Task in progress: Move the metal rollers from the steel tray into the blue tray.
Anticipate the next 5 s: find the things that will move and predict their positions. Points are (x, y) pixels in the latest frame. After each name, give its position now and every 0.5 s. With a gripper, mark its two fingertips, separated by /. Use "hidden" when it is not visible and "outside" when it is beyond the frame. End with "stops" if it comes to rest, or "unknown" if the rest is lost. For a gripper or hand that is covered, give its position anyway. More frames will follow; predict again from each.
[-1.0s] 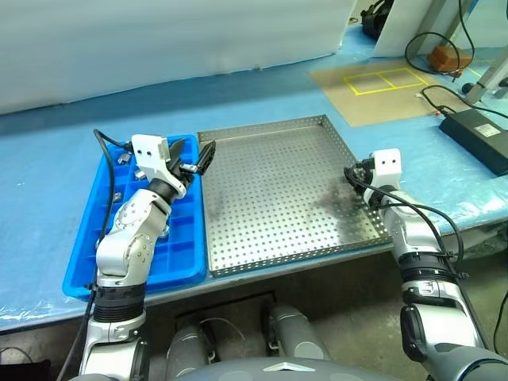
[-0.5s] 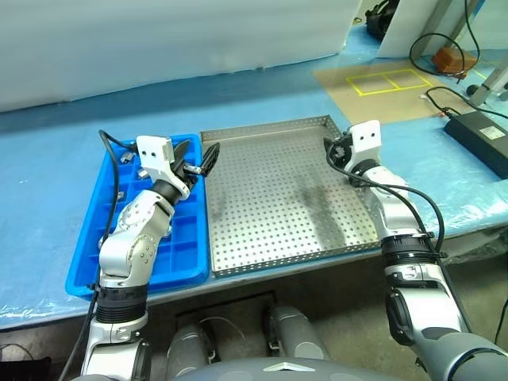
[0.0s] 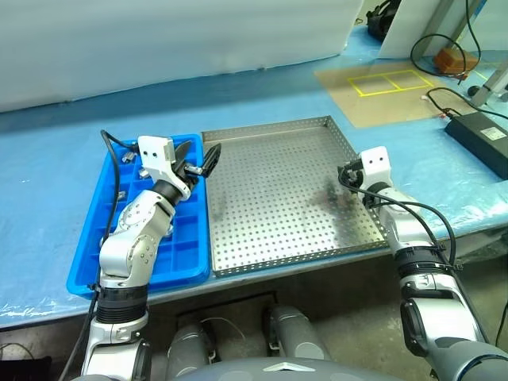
metal roller: hidden hidden hidden hidden (253, 163) (223, 202) (215, 223) (195, 236) (189, 221) (193, 215) (201, 234)
left gripper: (190, 141)/(220, 144) (193, 141)/(222, 144) (194, 142)/(224, 145) (193, 148)/(222, 154) (178, 174)/(205, 194) (134, 191)/(163, 215) (128, 197)/(160, 219) (134, 199)/(165, 221) (137, 194)/(169, 216) (141, 195)/(172, 216) (143, 198)/(173, 219)
right gripper: (345, 165)/(338, 168) (336, 173)/(329, 177) (321, 182)/(315, 187) (302, 173)/(295, 179) (242, 159)/(234, 168) (205, 200)/(206, 215) (199, 225)/(198, 239) (182, 240)/(177, 253) (175, 221)/(171, 237) (179, 214)/(176, 230) (185, 231)/(180, 249)

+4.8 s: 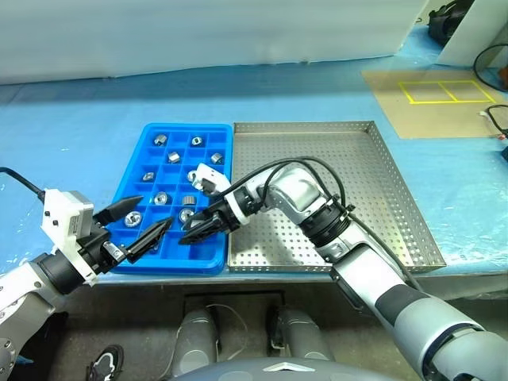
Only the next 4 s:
metal roller: (197, 226) (206, 244) (206, 244) (206, 244) (206, 245) (204, 245) (205, 244) (206, 244) (211, 241)
left gripper: (143, 196)/(172, 217) (144, 200)/(174, 221) (139, 212)/(170, 233) (134, 224)/(166, 244) (136, 228)/(169, 247) (146, 220)/(179, 240) (152, 224)/(185, 241) (146, 205)/(181, 221) (112, 162)/(152, 166)
right gripper: (182, 228)/(178, 243) (190, 235)/(183, 257) (182, 225)/(178, 252) (173, 215)/(173, 247) (165, 199)/(171, 236) (151, 177)/(169, 216) (166, 165)/(175, 199) (179, 153)/(181, 183) (211, 121)/(200, 129)

